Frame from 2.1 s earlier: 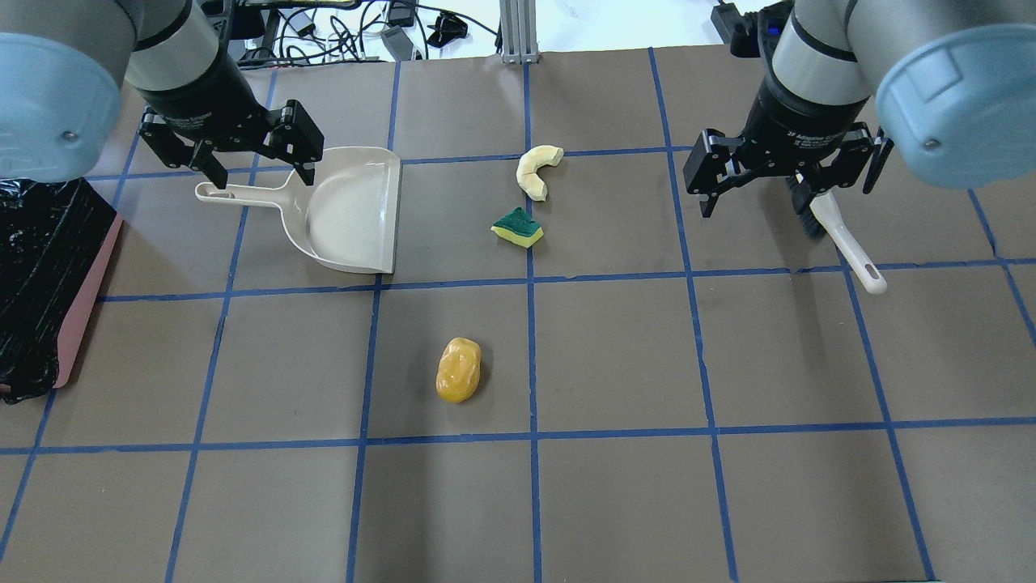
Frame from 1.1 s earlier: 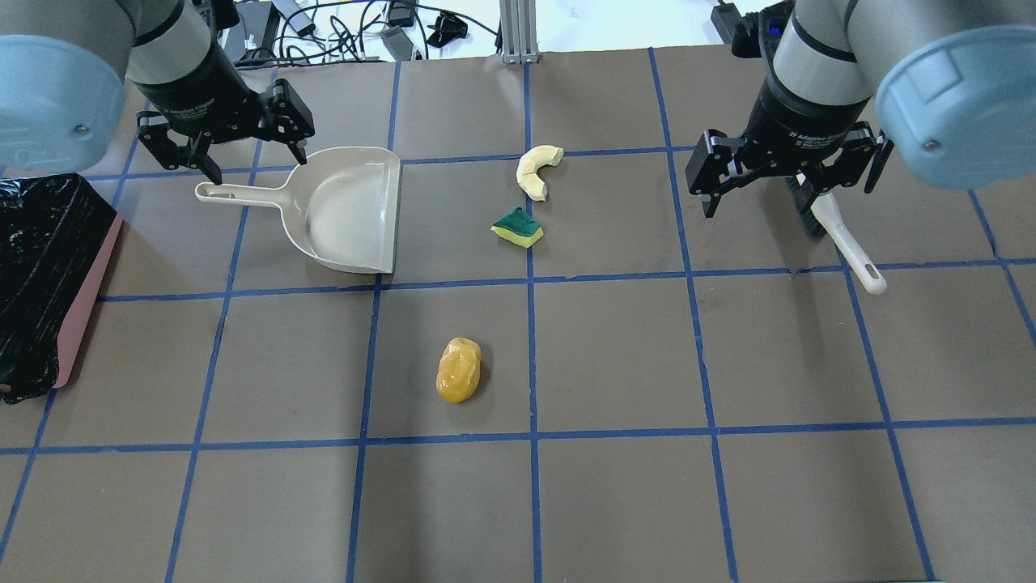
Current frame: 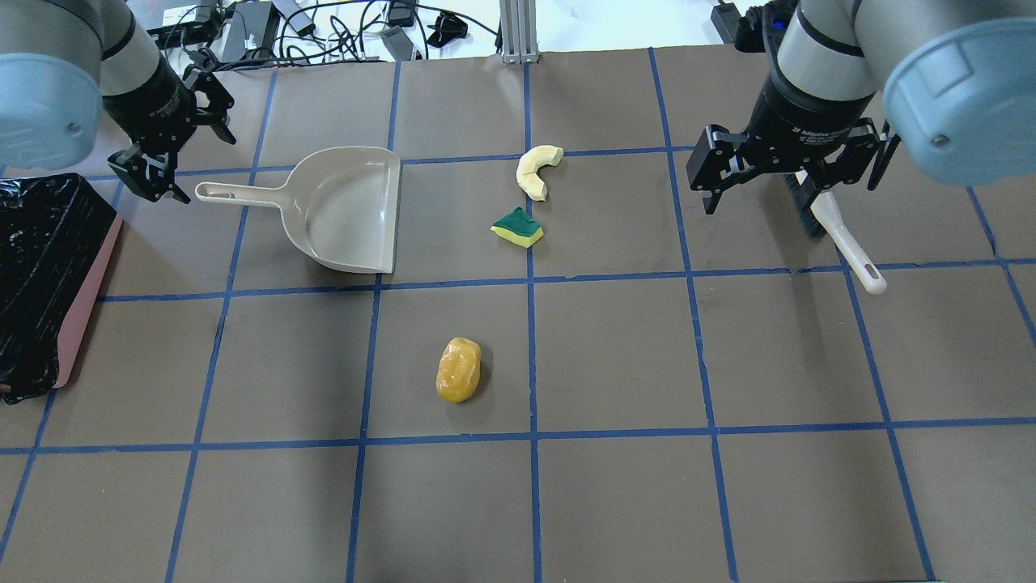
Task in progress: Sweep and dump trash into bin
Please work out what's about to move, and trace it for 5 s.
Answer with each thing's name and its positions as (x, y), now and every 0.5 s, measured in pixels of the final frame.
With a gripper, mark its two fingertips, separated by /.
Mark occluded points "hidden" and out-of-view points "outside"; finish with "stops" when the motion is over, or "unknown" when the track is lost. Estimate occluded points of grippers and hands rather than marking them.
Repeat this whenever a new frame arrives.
beige dustpan: (333, 206) (333, 206) (333, 206) (333, 206) (333, 206) (333, 206) (333, 206) (333, 206) (332, 204) (334, 190) (352, 180)
robot's left gripper: (187, 200)/(229, 146) (206, 204)/(233, 152) (209, 192)/(227, 143) (211, 190)/(227, 145) (213, 202)/(229, 158) (216, 212)/(231, 169) (223, 220)/(235, 181) (234, 213)/(240, 193) (235, 209)/(239, 192) (233, 197)/(235, 181) (249, 179)/(252, 163)
robot's right gripper: (710, 208)/(795, 205) (711, 203)/(796, 200) (756, 198)/(839, 191) (816, 201)/(894, 190) (820, 226)/(891, 212) (841, 247)/(908, 235) (836, 261)/(898, 252) (828, 271)/(888, 263) (835, 272)/(879, 267) (841, 273)/(869, 269) (847, 269)/(865, 267)

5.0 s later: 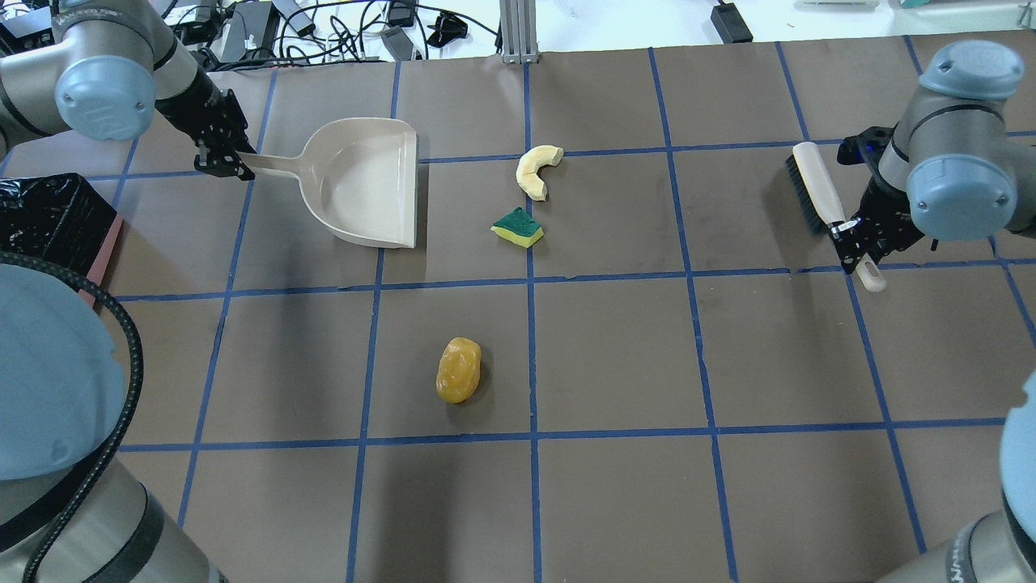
beige dustpan: (351, 180) (366, 178) (384, 195) (407, 190) (426, 186) (442, 186) (461, 182) (477, 179) (493, 175) (489, 173) (474, 174)
white hand brush with black bristles: (830, 211) (791, 175) (712, 174) (630, 178) (566, 205) (524, 235) (506, 232) (499, 218) (525, 183) (582, 166) (586, 192)
green and yellow sponge: (516, 228) (516, 228) (516, 228) (516, 228) (516, 228) hidden hidden hidden (490, 207) (488, 207) (470, 205)
robot's left gripper: (249, 179)/(252, 163) (266, 174)/(269, 157) (282, 186)/(286, 169) (310, 184)/(314, 168) (332, 184)/(334, 168) (349, 184)/(351, 168) (370, 176)/(371, 159) (384, 178)/(386, 161) (405, 186)/(407, 169) (400, 183)/(401, 166) (384, 184)/(385, 168)
robot's right gripper: (847, 270)/(865, 267) (815, 240)/(833, 238) (719, 233)/(736, 231) (629, 232)/(646, 231) (561, 262)/(577, 263) (507, 293)/(523, 295) (469, 300)/(486, 303) (470, 286)/(487, 288) (522, 251)/(539, 251) (588, 225)/(605, 224) (586, 254)/(603, 254)

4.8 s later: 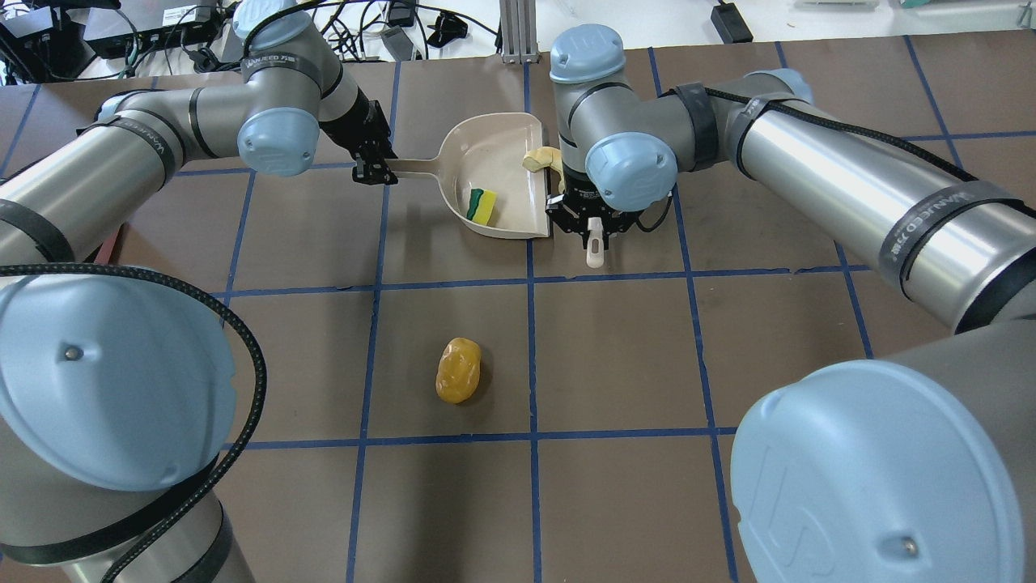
beige dustpan: (482, 173) (456, 175) (448, 181) (443, 183) (444, 181) (453, 180) (462, 179) (469, 179) stops
white hand brush with black bristles: (589, 186) (578, 204) (553, 213) (531, 218) (524, 215) (536, 207) (548, 198) (558, 192) (565, 189) (569, 187) (549, 197)
green and yellow sponge: (481, 206) (444, 203) (436, 208) (431, 210) (431, 208) (441, 207) (450, 205) (457, 205) stops
robot's left gripper: (393, 183)/(394, 167) (362, 184)/(363, 167) (350, 181)/(351, 164) (340, 187)/(341, 170) (353, 186)/(353, 169) (372, 180)/(372, 163) (372, 180)/(372, 162) (372, 181)/(372, 163) (373, 184)/(373, 167) stops
robot's right gripper: (589, 245)/(605, 245) (573, 261)/(589, 263) (545, 268)/(562, 270) (514, 275)/(530, 278) (493, 276)/(509, 280) (492, 270)/(509, 273) (544, 240)/(562, 241) (558, 264)/(574, 263) (569, 259)/(586, 258) (574, 248)/(591, 247) (560, 256)/(576, 257)

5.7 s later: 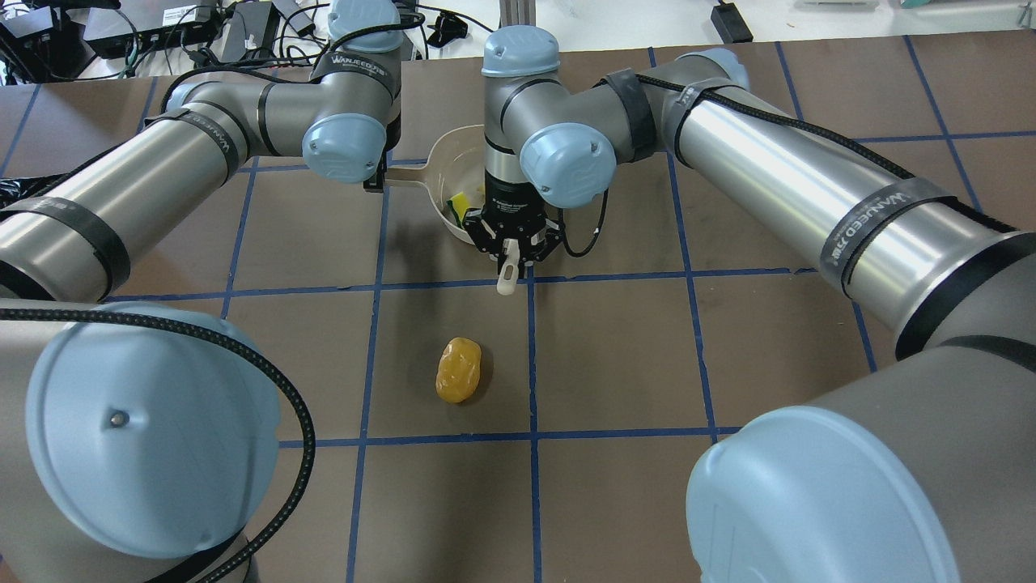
beige dustpan: (474, 181) (475, 181) (477, 177) (442, 153) (401, 148) (385, 181) (374, 235) (356, 281) (344, 331) (342, 349) (355, 353)
white hand brush with black bristles: (521, 209) (511, 200) (530, 179) (545, 191) (558, 220) (562, 232) (573, 264) (580, 305) (577, 346) (566, 398) (538, 423)
green and yellow sponge: (461, 211) (463, 210) (467, 206) (434, 184) (389, 179) (369, 208) (358, 261) (336, 304) (325, 355) (322, 374) (335, 379)
pale yellow curved peel: hidden hidden hidden (469, 141) (428, 137) (414, 168) (405, 220) (385, 264) (373, 314) (370, 332) (381, 337)
robot's left gripper: (376, 191)/(377, 175) (377, 192)/(378, 175) (382, 190)/(383, 173) (349, 178)/(349, 161) (297, 173)/(298, 156) (279, 201)/(282, 183) (267, 247)/(271, 227) (240, 286)/(244, 266) (227, 342)/(232, 321) (220, 366)/(224, 344) (238, 365)/(241, 343)
robot's right gripper: (506, 272)/(522, 274) (493, 266)/(510, 269) (522, 252)/(542, 254) (546, 268)/(566, 269) (560, 299)/(580, 301) (558, 310)/(579, 311) (569, 338)/(590, 340) (575, 375)/(596, 377) (572, 412)/(594, 415) (561, 472)/(582, 474) (519, 494)/(540, 498)

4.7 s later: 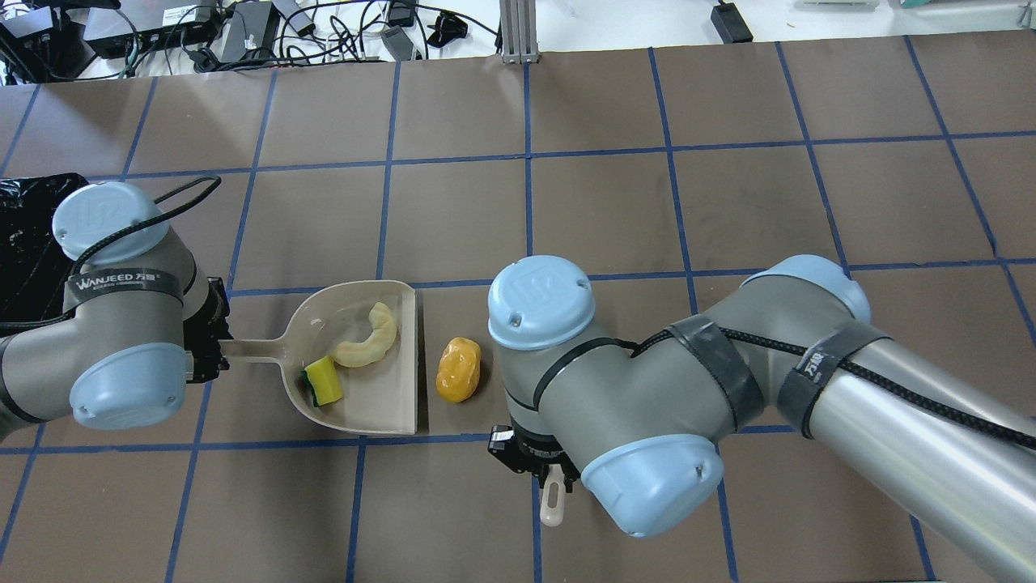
beige dustpan: (342, 356) (361, 352) (369, 351) (371, 352) (378, 352) (399, 346) (417, 339) (431, 333) (400, 304) (353, 271) (262, 252)
white hand brush with black bristles: (562, 419) (526, 423) (506, 427) (486, 429) (458, 426) (438, 416) (457, 395) (512, 367) (608, 286) (710, 201) (783, 175)
green and yellow sponge: (321, 382) (342, 378) (350, 377) (351, 379) (351, 381) hidden hidden (418, 347) (382, 322) (331, 291) (237, 267)
pale yellow curved peel: (369, 340) (387, 336) (394, 336) (396, 337) (402, 335) (418, 325) (431, 313) (440, 303) (415, 275) (375, 243) (289, 223)
yellow-orange potato: (458, 369) hidden hidden hidden (446, 366) hidden hidden (439, 347) (406, 321) (359, 290) (263, 272)
robot's left gripper: (224, 368)/(227, 346) (246, 364)/(249, 342) (255, 361)/(258, 340) (253, 363)/(256, 341) (261, 365)/(264, 343) (279, 359)/(281, 337) (310, 353)/(312, 332) (324, 349)/(326, 329) (302, 315)/(304, 295) (243, 289)/(248, 268) (150, 255)/(157, 234)
robot's right gripper: (546, 483)/(567, 485) (505, 496)/(525, 499) (485, 495)/(505, 499) (471, 501)/(490, 505) (441, 493)/(460, 496) (410, 487)/(429, 491) (429, 469)/(449, 472) (496, 445)/(518, 447) (583, 355)/(605, 357) (714, 266)/(734, 266) (791, 241)/(811, 240)

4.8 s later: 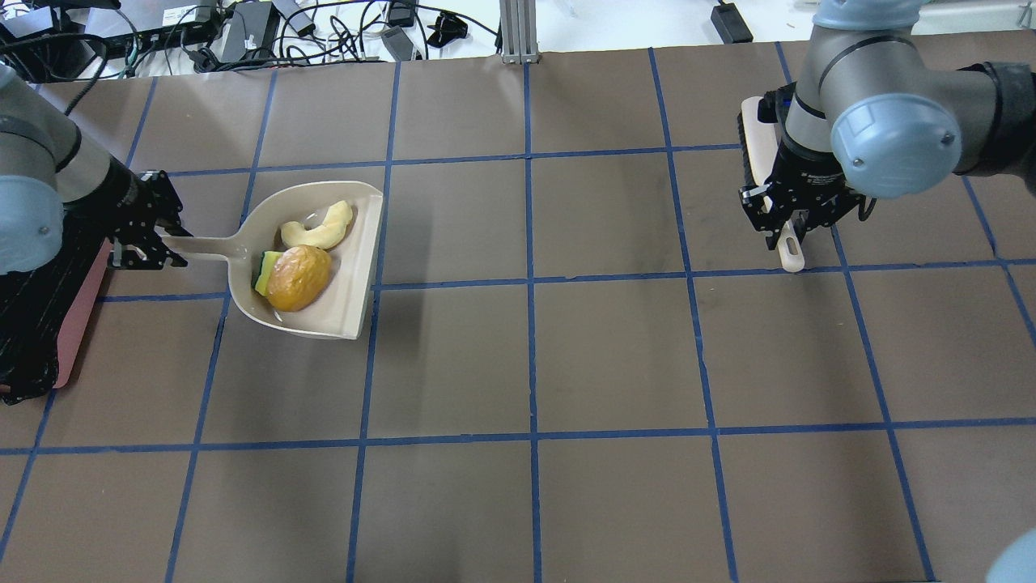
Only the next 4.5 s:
beige dustpan: (296, 258) (193, 249) (113, 221) (44, 178) (6, 167) (3, 175) hidden hidden hidden hidden
white hand brush with black bristles: (767, 178) (809, 176) (819, 190) (816, 202) stops
green and yellow sponge: (272, 274) (168, 261) (85, 232) (26, 196) hidden hidden hidden hidden (23, 270) (19, 274)
pale yellow curved peel: (321, 228) (223, 219) (146, 191) (75, 149) (19, 139) (2, 154) hidden hidden (19, 228) (36, 237)
yellow-orange potato: (298, 277) (192, 267) (109, 239) (37, 196) (3, 175) hidden hidden hidden (2, 309) (3, 306)
robot's left gripper: (184, 266)/(191, 246) (68, 250)/(77, 230) outside/(8, 211) outside outside outside outside outside outside outside
robot's right gripper: (771, 246)/(791, 245) (823, 239)/(841, 237) (831, 259)/(850, 258) (826, 265)/(844, 263) (829, 263)/(846, 261) (829, 262)/(847, 260) (830, 261)/(847, 259) (829, 261)/(849, 259) (823, 261)/(858, 257) (823, 245)/(881, 238)

